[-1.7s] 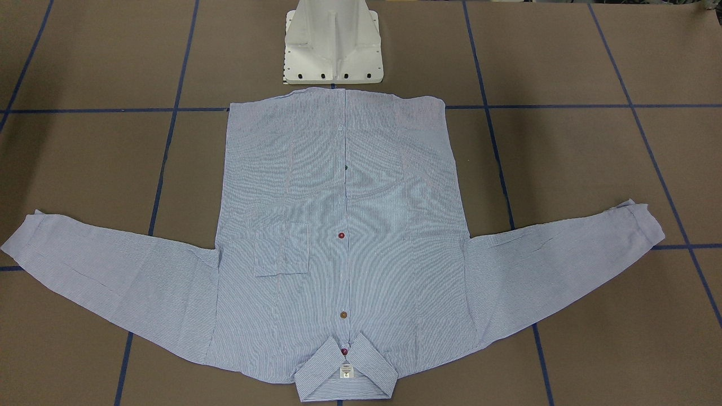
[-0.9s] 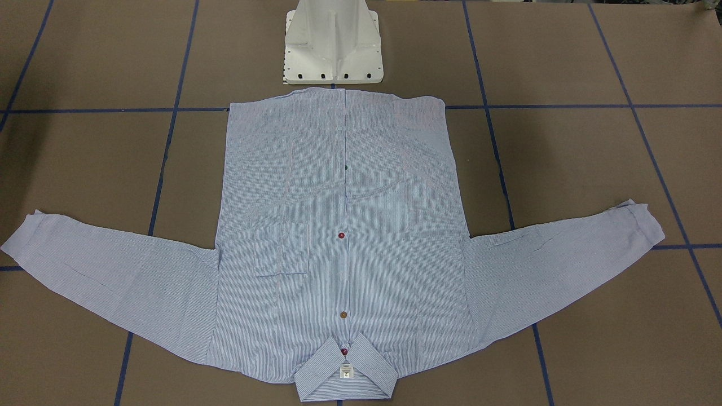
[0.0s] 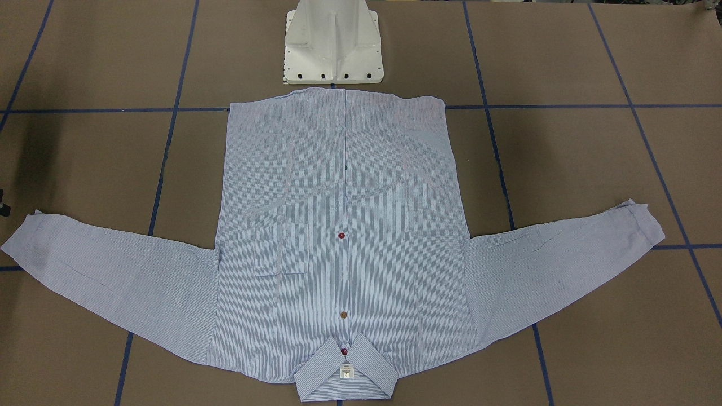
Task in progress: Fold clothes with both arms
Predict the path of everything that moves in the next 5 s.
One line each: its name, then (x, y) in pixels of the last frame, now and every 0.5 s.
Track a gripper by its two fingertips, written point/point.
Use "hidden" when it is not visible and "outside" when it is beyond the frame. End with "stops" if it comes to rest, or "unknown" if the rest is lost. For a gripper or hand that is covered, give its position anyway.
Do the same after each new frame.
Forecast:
light blue striped shirt: (337, 249) (337, 249) (337, 249) (337, 249) (337, 249) (338, 249) (338, 249) (342, 249) (351, 249) (360, 249) (371, 248)
robot's right gripper: (13, 215)/outside (55, 222)/(14, 231) (56, 218)/(16, 226) (53, 217)/(13, 223) (50, 218)/(18, 223) (53, 219)/(31, 223) (48, 221)/(32, 224) (40, 218)/(37, 218) (73, 222)/(71, 223) (169, 224)/(166, 226) (262, 219)/(259, 221)

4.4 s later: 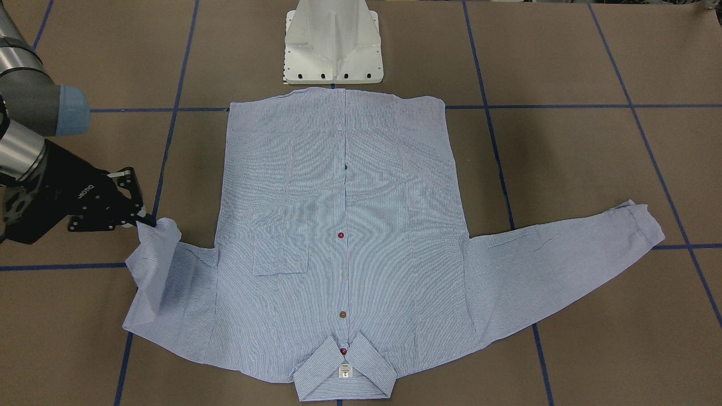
light blue striped shirt: (359, 249) (369, 248) (377, 247) stops
robot's left gripper: outside outside outside outside outside outside outside outside (705, 211)/(670, 213) (659, 211)/(630, 218) (657, 211)/(629, 219)
robot's right gripper: (155, 225)/(153, 227) (250, 219)/(248, 221) (307, 225)/(304, 228) (335, 232)/(333, 234) (366, 239)/(364, 241) (392, 238)/(384, 244) (411, 222)/(379, 242) (399, 209)/(361, 229) (362, 189)/(321, 204) (311, 174)/(265, 186) (302, 173)/(254, 184)

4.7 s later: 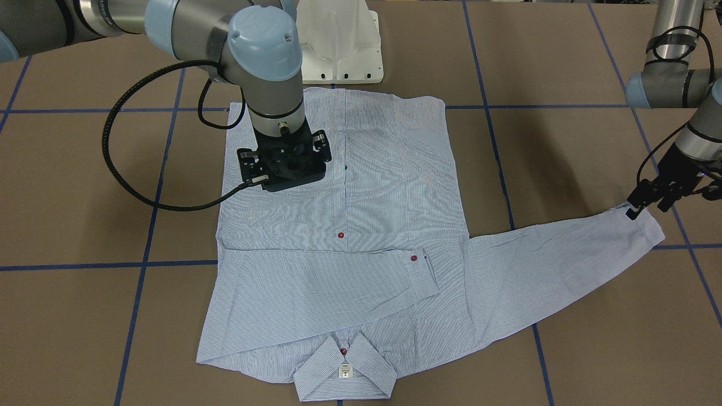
light blue striped shirt: (377, 247) (377, 247) (377, 247) (377, 247) (377, 247) (378, 246) (376, 246) (370, 246) (362, 245) (350, 242) (345, 241)
robot's left gripper: (659, 211)/(630, 218) (655, 212)/(629, 220) (650, 214)/(628, 220) (650, 214)/(629, 219) (639, 218)/(636, 219) (632, 218)/(631, 218) (616, 209)/(616, 209) (591, 218)/(590, 218) (534, 225)/(534, 225) (438, 220)/(437, 221) (372, 202)/(371, 202)
robot's right gripper: (304, 173)/(257, 185) (301, 173)/(253, 184) (299, 173)/(252, 184) (299, 174)/(252, 184) (297, 175)/(250, 185) (288, 177)/(241, 186) (252, 181)/(204, 189) (214, 182)/(164, 188) (175, 185)/(124, 188) (148, 190)/(97, 194) (141, 193)/(90, 197)

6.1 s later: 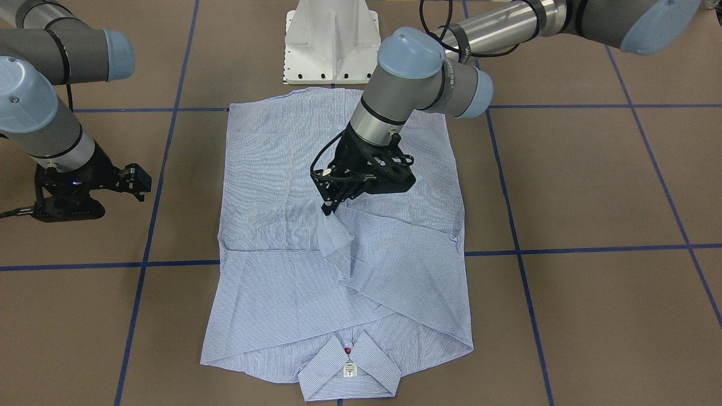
robot's left gripper: (324, 210)/(323, 210) (299, 187)/(299, 186) (299, 192)/(296, 191) (302, 186)/(268, 176) (326, 181)/(289, 174) (368, 157)/(330, 154) (393, 152)/(353, 150) (394, 149)/(353, 147) stops
robot's right gripper: (141, 198)/(91, 202) (140, 201)/(90, 204) (140, 203)/(90, 205) (142, 211)/(93, 215) (156, 203)/(109, 210) (185, 161)/(141, 169) (231, 131)/(193, 138) (244, 112)/(209, 116) (246, 106)/(213, 109) (245, 105)/(217, 108) (246, 103)/(222, 106)

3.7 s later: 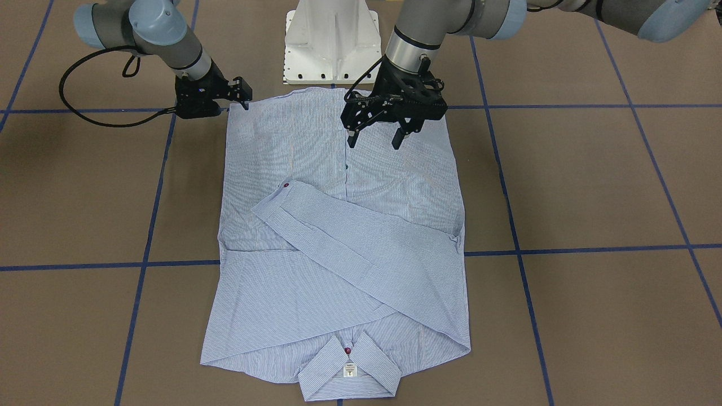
robot's left gripper: (393, 148)/(352, 146) (390, 145)/(349, 142) (391, 145)/(350, 142) (392, 146)/(351, 143) (392, 146)/(351, 143) (393, 146)/(352, 144) (395, 148)/(355, 146) (424, 145)/(385, 145) (472, 132)/(436, 135) (503, 120)/(471, 121) (474, 104)/(446, 108)
robot's right gripper: (246, 108)/(212, 111) (245, 106)/(214, 109) (246, 104)/(219, 106) (245, 103)/(224, 106) (240, 104)/(228, 105) (236, 105)/(230, 105) (236, 103)/(235, 103) (241, 98)/(241, 99) stops

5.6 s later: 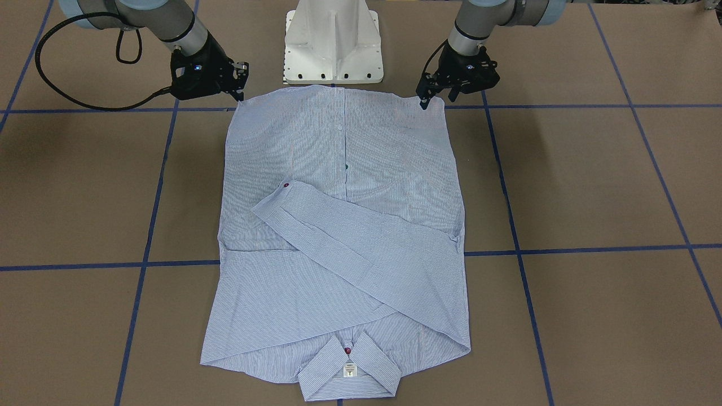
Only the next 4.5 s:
light blue striped shirt: (342, 237) (342, 237) (342, 237) (342, 237) (342, 237) (343, 233) (343, 229) (344, 224) (344, 212) (344, 200)
robot's left gripper: (450, 102)/(423, 109) (450, 106)/(426, 113) (447, 104)/(427, 110) (445, 104)/(432, 108) (445, 103)/(435, 107) (441, 102)/(437, 104) (436, 94)/(436, 94) (436, 70)/(435, 70) (423, 47)/(423, 47) (428, 36)/(427, 36)
robot's right gripper: (242, 99)/(241, 99) (242, 99)/(241, 99) (241, 100)/(240, 100) (241, 100)/(240, 100) (241, 100)/(240, 100) (240, 101)/(239, 101) (240, 100)/(239, 101) (242, 78)/(242, 78) (235, 50)/(234, 50) (228, 46)/(227, 46)

